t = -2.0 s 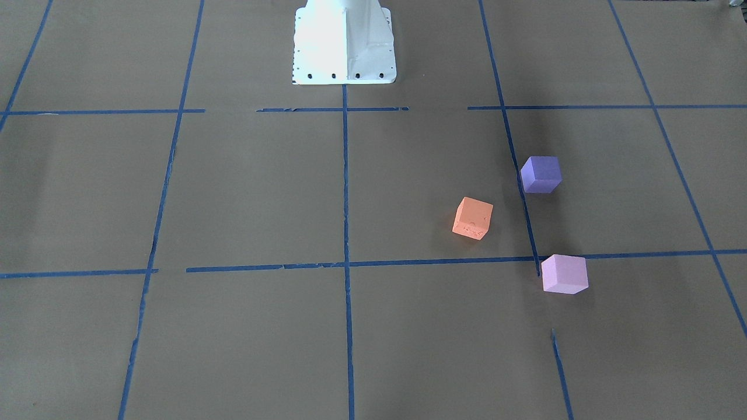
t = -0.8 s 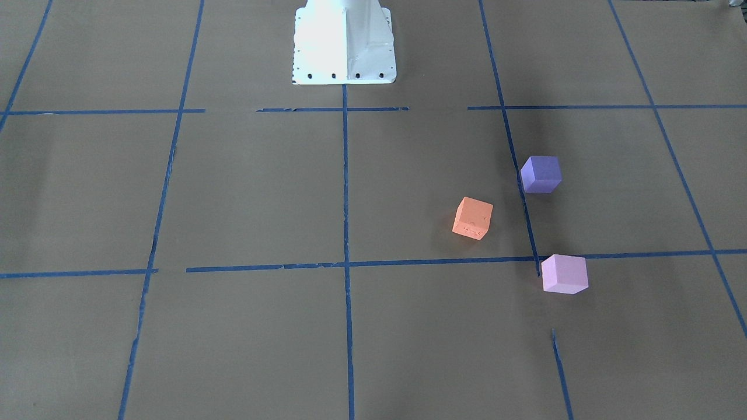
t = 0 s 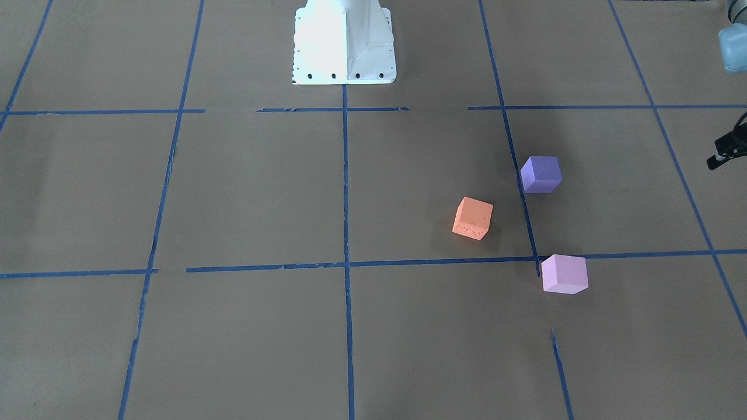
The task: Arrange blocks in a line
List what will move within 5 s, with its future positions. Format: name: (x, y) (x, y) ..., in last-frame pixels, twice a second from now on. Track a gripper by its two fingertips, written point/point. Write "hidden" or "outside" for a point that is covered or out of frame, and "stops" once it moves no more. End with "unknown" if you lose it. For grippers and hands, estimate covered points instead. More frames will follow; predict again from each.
orange block: (473, 218) (473, 218) (473, 218) (473, 218) (473, 218) (473, 218) (473, 218) (480, 219) (489, 220) (498, 221) (517, 221)
robot's left gripper: outside/(708, 167) (669, 196)/(624, 185) (582, 208)/(536, 195) (515, 211)/(473, 197) (497, 215)/(457, 201) (496, 217)/(456, 204) (495, 219)/(456, 207) (491, 224)/(452, 212) (483, 222)/(449, 211) (497, 223)/(471, 214) (571, 221)/(542, 215)

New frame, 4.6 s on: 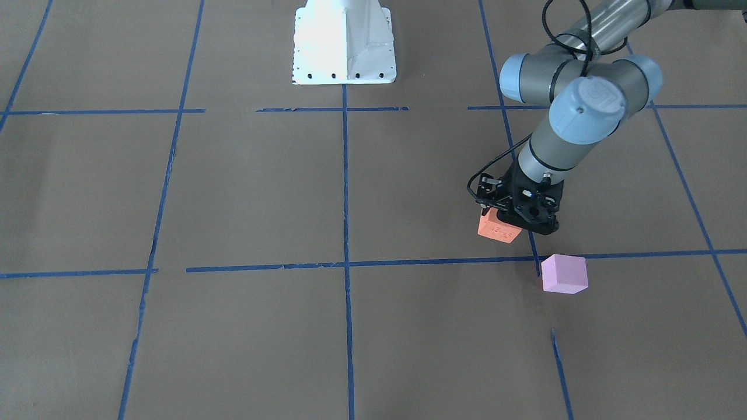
orange block: (501, 222) (523, 221) (545, 220) (568, 219) (561, 219) (557, 220) stops
robot's left gripper: (513, 223)/(486, 214) (581, 217)/(553, 211) (584, 211)/(558, 207) (579, 219)/(554, 215) (567, 220)/(543, 216) (562, 220)/(538, 217) (560, 223)/(536, 219) (559, 223)/(535, 220) (560, 223)/(536, 220) (560, 223)/(535, 220) (569, 223)/(531, 218)

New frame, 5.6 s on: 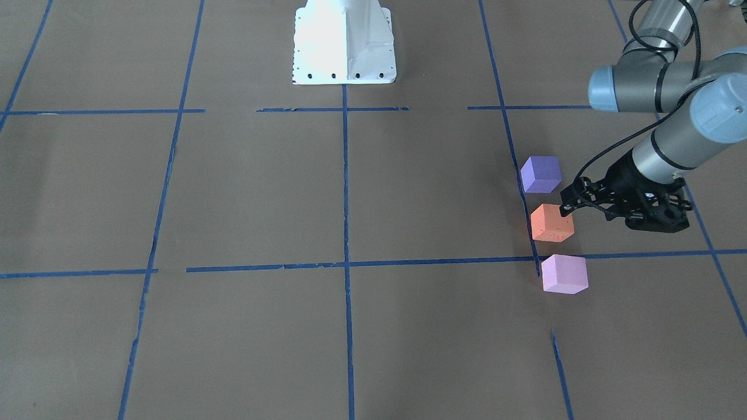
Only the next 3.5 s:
robot's left gripper: (603, 218)/(562, 214) (667, 208)/(624, 211) (735, 195)/(690, 198) outside/(746, 178) outside outside outside outside

